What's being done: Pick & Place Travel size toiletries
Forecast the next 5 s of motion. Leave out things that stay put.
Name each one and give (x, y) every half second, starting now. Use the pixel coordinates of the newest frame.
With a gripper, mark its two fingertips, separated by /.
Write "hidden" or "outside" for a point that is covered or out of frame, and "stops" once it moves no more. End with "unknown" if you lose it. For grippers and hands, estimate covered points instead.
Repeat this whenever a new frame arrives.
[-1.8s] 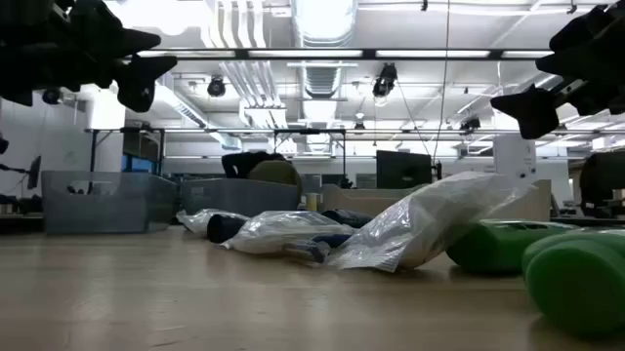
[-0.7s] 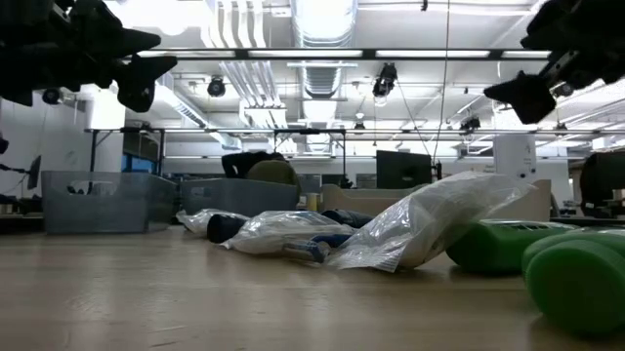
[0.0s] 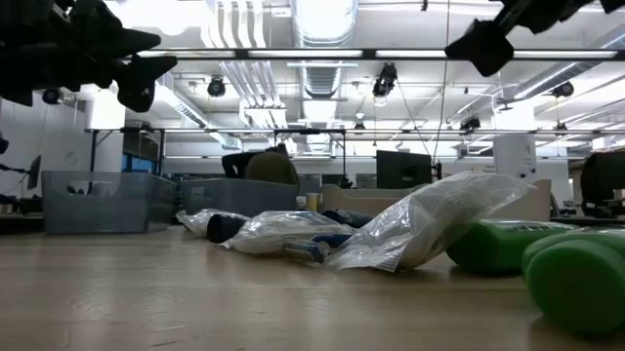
green toiletry bottle: (494, 239) (494, 239) (494, 239) (494, 239) (494, 239) (493, 238) (492, 226) (485, 139) (464, 23) (438, 1) (390, 39)
robot's right gripper: outside/(446, 53) (495, 29)/(443, 87) (543, 147)/(456, 155) (572, 231)/(474, 215) (566, 259)/(469, 235) (540, 253)/(482, 238) (533, 245)/(496, 237) (529, 157)/(490, 162) outside/(459, 13) outside/(423, 7) (393, 45)/(388, 57)

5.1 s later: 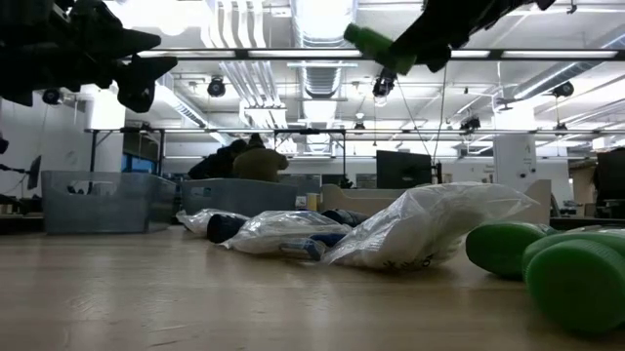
green toiletry bottle: (381, 49) (385, 73) (424, 103) (464, 132) (501, 161) (525, 182) hidden hidden hidden hidden hidden
robot's right gripper: (389, 56)/(386, 66) (391, 78)/(393, 86) (430, 115)/(435, 119) (465, 143)/(477, 147) (495, 167)/(515, 171) (509, 186)/(533, 189) (502, 181)/(528, 185) (479, 154)/(499, 159) (465, 135)/(478, 140) (455, 118)/(455, 123) (440, 112)/(430, 119)

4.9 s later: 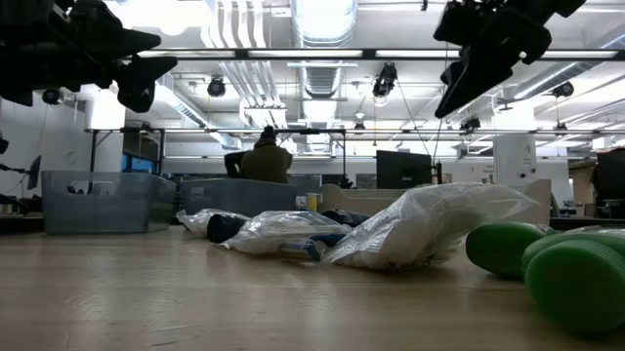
green toiletry bottle: (517, 250) (517, 250) (517, 250) (517, 250) (517, 250) (511, 248) (509, 246) (512, 154) (478, 79) (436, 87) (413, 101)
robot's right gripper: (444, 111)/(437, 117) (473, 106)/(436, 119) (489, 130)/(429, 141) (555, 187)/(474, 192) (577, 234)/(477, 233) (563, 249)/(496, 245) (557, 253)/(499, 250) (556, 163)/(503, 169) (513, 78)/(470, 91) (463, 94)/(434, 105) (415, 110)/(400, 118)

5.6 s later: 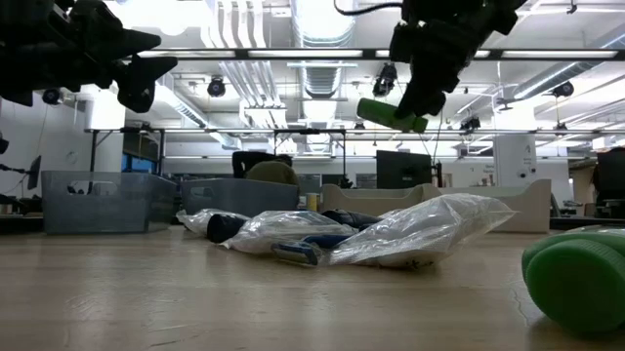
green toiletry bottle: (392, 116) (406, 137) (440, 152) (468, 199) stops
robot's right gripper: (398, 117)/(397, 126) (406, 136)/(414, 145) (442, 153)/(448, 158) (466, 170)/(460, 167) (477, 176)/(474, 172) (475, 154)/(476, 154) (463, 137)/(470, 142) (453, 107)/(458, 122) (461, 90)/(459, 109) (488, 55)/(467, 84) outside/(449, 31)

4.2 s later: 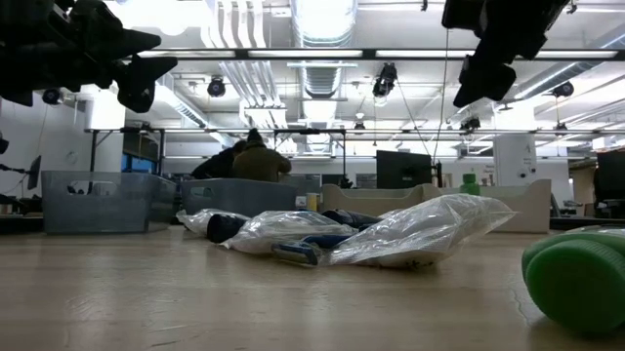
green toiletry bottle: (585, 279) (585, 279) (585, 279) (584, 279) (582, 278) (583, 274) (586, 210) (547, 5) hidden hidden (348, 37)
robot's left gripper: (177, 70)/(162, 51) (177, 70)/(162, 51) (177, 70)/(162, 51) (177, 70)/(162, 51) (177, 70)/(162, 51) (177, 70)/(162, 51) (177, 70)/(162, 51) (177, 70)/(162, 51) (182, 67)/(172, 46) (211, 42)/(208, 19) (286, 19)/(278, 8)
robot's right gripper: (466, 83)/(458, 105) (495, 35)/(465, 66) outside/(449, 35) outside/(488, 151) outside/(535, 241) outside/(541, 278) outside/(575, 220) outside outside (353, 18)/(350, 31) (340, 32)/(339, 43)

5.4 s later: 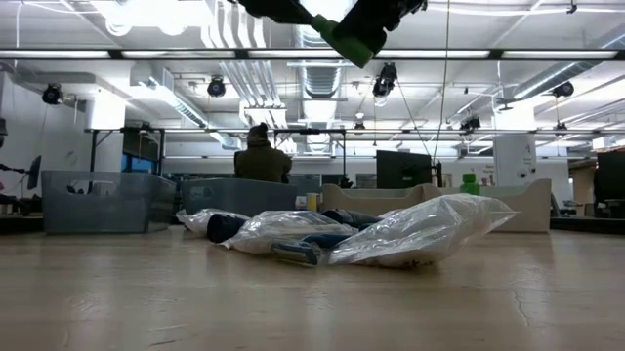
green toiletry bottle: (343, 41) (341, 39) (341, 39) (335, 50) (327, 63) (318, 79) (313, 85) (312, 86) (320, 86) (344, 75) (360, 33)
robot's left gripper: (310, 20)/(299, 17) (321, 24)/(310, 23) (319, 23)/(314, 23) (319, 25)/(314, 24) (302, 51)/(300, 47) (296, 64)/(300, 57) (290, 69)/(295, 62) (291, 68)/(296, 62) (290, 68)/(297, 58) (293, 48)/(296, 36) (315, 28)/(317, 11)
robot's right gripper: (335, 35)/(334, 45) (334, 33)/(332, 43) (334, 34)/(332, 44) (334, 35)/(332, 45) (333, 39)/(334, 54) (311, 54)/(318, 65) (298, 72)/(304, 77) (303, 78)/(307, 79) (309, 81)/(311, 82) (331, 64)/(334, 68) (364, 4)/(365, 12)

